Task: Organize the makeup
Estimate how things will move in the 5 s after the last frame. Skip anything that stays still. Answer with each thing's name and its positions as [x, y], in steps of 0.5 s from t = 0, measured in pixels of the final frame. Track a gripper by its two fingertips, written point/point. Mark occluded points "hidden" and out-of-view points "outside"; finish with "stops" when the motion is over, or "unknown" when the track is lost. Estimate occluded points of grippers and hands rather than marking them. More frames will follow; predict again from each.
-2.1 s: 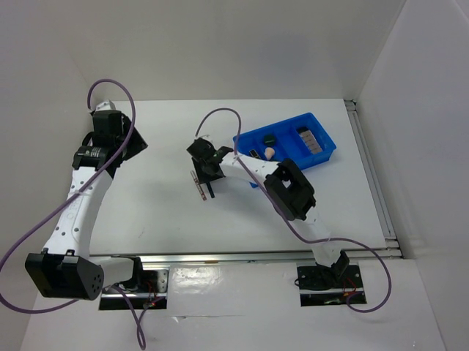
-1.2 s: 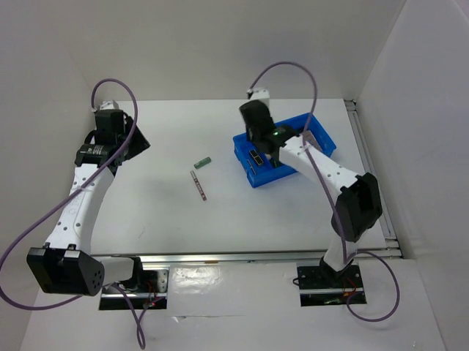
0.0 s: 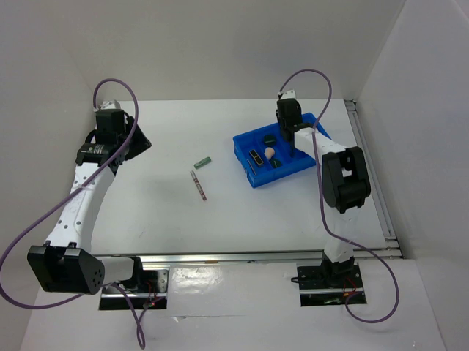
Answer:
red and silver makeup stick: [199, 185] [199, 185] [199, 185] [194, 190] [189, 183] hidden hidden [295, 148] stops
robot's right gripper: [289, 128]/[297, 126] [255, 131]/[266, 128] [191, 181]/[207, 174] [193, 192]/[195, 190] [192, 170]/[194, 169] [285, 131]/[287, 130] [288, 139]/[293, 138] [258, 119]/[271, 118] [191, 159]/[206, 159] [190, 158]/[205, 162] [190, 162]/[207, 167]

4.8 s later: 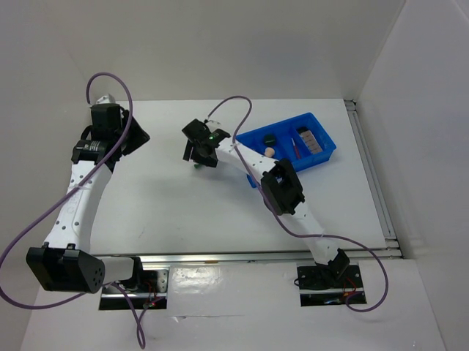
small green tube: [202, 162] [202, 162] [202, 162] [207, 162] hidden [294, 132] [289, 147] stops
robot's right gripper: [189, 161]/[206, 165] [191, 162]/[208, 167] [198, 159]/[208, 161] [206, 160]/[210, 160] [268, 108]/[272, 109] [294, 127]/[297, 128] [287, 134]/[301, 136] [292, 118]/[307, 122] [339, 127]/[357, 144] [335, 139]/[353, 155] [332, 143]/[350, 159]

